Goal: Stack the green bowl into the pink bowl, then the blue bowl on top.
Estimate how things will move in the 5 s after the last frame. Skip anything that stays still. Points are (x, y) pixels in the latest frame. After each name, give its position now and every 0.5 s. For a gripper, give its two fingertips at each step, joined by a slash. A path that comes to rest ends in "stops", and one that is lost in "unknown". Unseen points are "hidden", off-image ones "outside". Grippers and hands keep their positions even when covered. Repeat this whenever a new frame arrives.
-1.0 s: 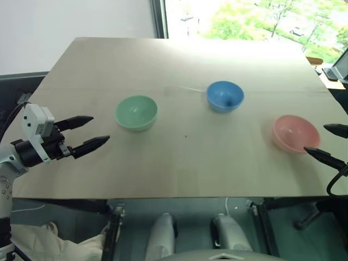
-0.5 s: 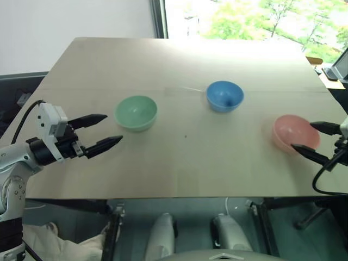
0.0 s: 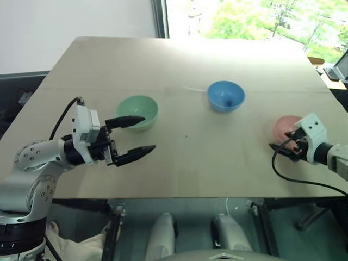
pink bowl: (296, 134) (287, 130) (232, 132) (232, 132) (232, 132) (232, 132) (232, 132) (241, 129) (233, 130) (230, 129) (225, 126)
green bowl: (136, 113) (136, 113) (136, 113) (136, 113) (136, 113) (140, 106) (222, 107) (246, 124) (235, 126) (231, 125) (225, 121)
left gripper: (145, 119)/(156, 146) (147, 121)/(157, 149) (145, 124)/(155, 150) (128, 115)/(146, 135) (124, 113)/(136, 134) (141, 118)/(148, 126) (213, 121)/(217, 129) (226, 110)/(222, 132) (182, 101)/(187, 122) (151, 111)/(165, 131) (146, 117)/(161, 137)
right gripper: (285, 134)/(269, 144) (275, 134)/(266, 138) (221, 144)/(217, 149) (228, 125)/(216, 148) (224, 109)/(213, 139) (229, 111)/(216, 138) (268, 116)/(248, 139) (284, 123)/(261, 145) (294, 122)/(272, 144) (274, 80)/(258, 101) (249, 84)/(244, 102)

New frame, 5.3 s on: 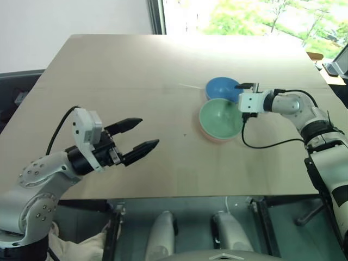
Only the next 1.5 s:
blue bowl: (224, 92) (224, 99) (225, 107) (222, 118)
right gripper: (234, 87)/(235, 102) (234, 101)/(235, 108) (234, 111)/(235, 120) (234, 114)/(234, 132)

